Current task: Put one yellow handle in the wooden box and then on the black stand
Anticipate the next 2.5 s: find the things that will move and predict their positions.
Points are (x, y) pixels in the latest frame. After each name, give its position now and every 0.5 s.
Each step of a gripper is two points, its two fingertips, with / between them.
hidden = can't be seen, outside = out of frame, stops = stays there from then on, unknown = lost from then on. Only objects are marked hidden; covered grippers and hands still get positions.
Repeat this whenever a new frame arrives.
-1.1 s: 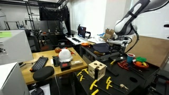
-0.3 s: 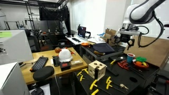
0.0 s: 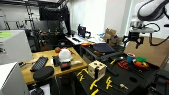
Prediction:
gripper: (135, 49)/(124, 47) (142, 50)/(132, 50) (131, 61)/(122, 60) (125, 66)/(117, 68) (127, 54)/(117, 55) (143, 40)/(131, 43)

